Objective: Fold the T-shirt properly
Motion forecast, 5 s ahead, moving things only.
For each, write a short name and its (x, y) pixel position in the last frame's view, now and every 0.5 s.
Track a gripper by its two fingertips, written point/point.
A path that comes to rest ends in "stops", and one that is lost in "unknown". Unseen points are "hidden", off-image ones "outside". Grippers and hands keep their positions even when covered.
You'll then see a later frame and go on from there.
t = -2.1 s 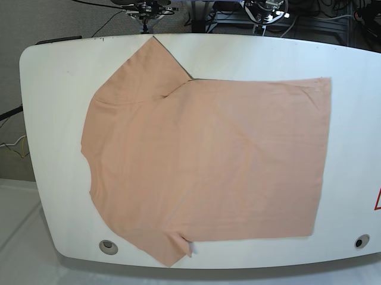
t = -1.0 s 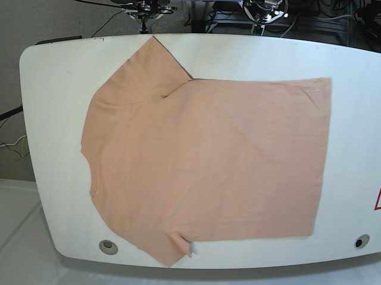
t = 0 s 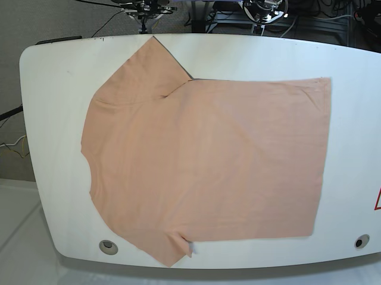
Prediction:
robot's left gripper: (255, 21)/(255, 21) (255, 21)/(255, 21) (258, 20)/(254, 19) (257, 21)/(256, 21) (266, 14)/(266, 14) (272, 5)/(272, 5) (271, 12)/(270, 12) (273, 7)/(273, 7) (286, 11)/(286, 10) (282, 9)/(281, 9) (282, 10)/(280, 9)
robot's right gripper: (157, 15)/(156, 15) (157, 15)/(157, 15) (157, 15)/(156, 15) (156, 14)/(156, 14) (147, 6)/(146, 6) (151, 5)/(150, 5) (152, 9)/(151, 9) outside (125, 0)/(124, 0) (121, 10)/(120, 10) (124, 22)/(123, 23)

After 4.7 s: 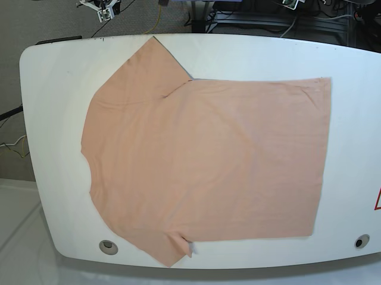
robot's left gripper: (282, 10)/(282, 9) (283, 14)/(281, 14) (290, 31)/(289, 30) (309, 49)/(309, 49) (311, 64)/(310, 64) (300, 60)/(294, 57) (304, 65)/(296, 62) (306, 67)/(298, 64) (307, 71)/(299, 68) (312, 73)/(304, 70) (311, 74)/(303, 71)
robot's right gripper: (119, 13)/(118, 13) (120, 30)/(120, 30) (101, 48)/(100, 48) (101, 55)/(101, 55) (106, 73)/(102, 74) (103, 81)/(88, 81) (99, 89)/(86, 89) (102, 83)/(90, 81) (104, 86)/(93, 82) (108, 90)/(98, 86) (128, 89)/(118, 86)

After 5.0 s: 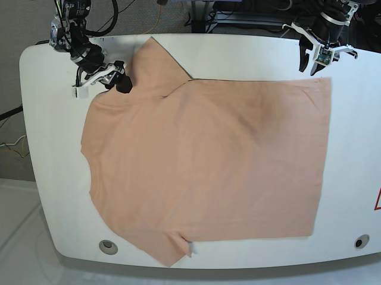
robot's left gripper: (311, 74)/(303, 71) (312, 77)/(304, 73) (327, 82)/(318, 79) (331, 82)/(323, 82) (374, 93)/(367, 94) outside (370, 80)/(365, 85) (366, 83)/(360, 87) (364, 90)/(357, 94) (339, 89)/(333, 93) (332, 82)/(326, 84)

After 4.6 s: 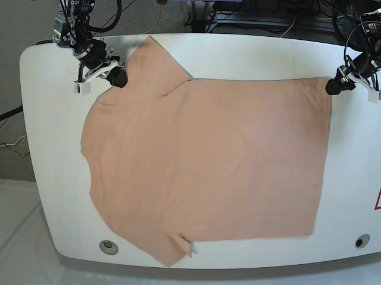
peach T-shirt: (200, 154) (200, 154) (200, 154) (200, 154) (200, 152) (199, 143) (199, 140) (199, 143) (198, 140) (197, 149) (197, 154)
robot's left gripper: (338, 87)/(332, 91) (332, 82)/(325, 84) (325, 88)/(318, 90) (324, 87)/(323, 87) (326, 84)/(326, 84) (331, 81)/(331, 81) (343, 81)/(342, 82) (346, 87)/(346, 87) (341, 85)/(341, 85) (345, 105)/(344, 105) (340, 109)/(340, 109)
robot's right gripper: (123, 84)/(123, 84) (123, 84)/(123, 84) (123, 84)/(123, 84) (123, 84)/(122, 84) (124, 81)/(123, 81) (113, 72)/(112, 72) (93, 80)/(93, 80) (89, 87)/(89, 87) (93, 79)/(93, 79) (90, 102)/(90, 102) (86, 113)/(86, 113)

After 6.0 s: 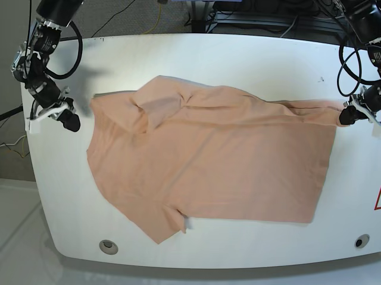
robot's left gripper: (344, 125)/(344, 125) (346, 134)/(345, 134) (340, 140)/(340, 140) (341, 142)/(341, 142) (342, 139)/(341, 139) (350, 139)/(341, 140) (353, 137)/(343, 137) (349, 140)/(339, 140) (344, 135)/(333, 136) (356, 133)/(345, 133) (364, 138)/(354, 138)
robot's right gripper: (77, 132)/(77, 131) (80, 138)/(80, 138) (85, 150)/(85, 150) (107, 143)/(107, 143) (129, 133)/(118, 132) (126, 139)/(110, 139) (125, 132)/(109, 132) (130, 120)/(114, 121) (133, 124)/(116, 126) (134, 109)/(117, 114) (152, 100)/(134, 107)

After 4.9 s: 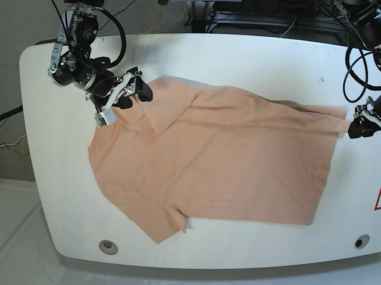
peach T-shirt: (208, 155) (208, 155) (208, 155) (209, 155) (209, 156) (209, 157) (209, 159) (209, 161) stops
robot's left gripper: (364, 137)/(353, 138) (367, 136)/(357, 136) (370, 131)/(359, 132) (369, 128)/(359, 129) stops
robot's right gripper: (150, 99)/(133, 106) (157, 104)/(140, 110) (172, 105)/(155, 111) (167, 107)/(158, 111) (164, 110)/(163, 110) (168, 132)/(168, 132) (166, 147)/(165, 147) (163, 156)/(163, 156) (156, 165)/(155, 165) (147, 166)/(146, 166) (148, 162)/(147, 162)

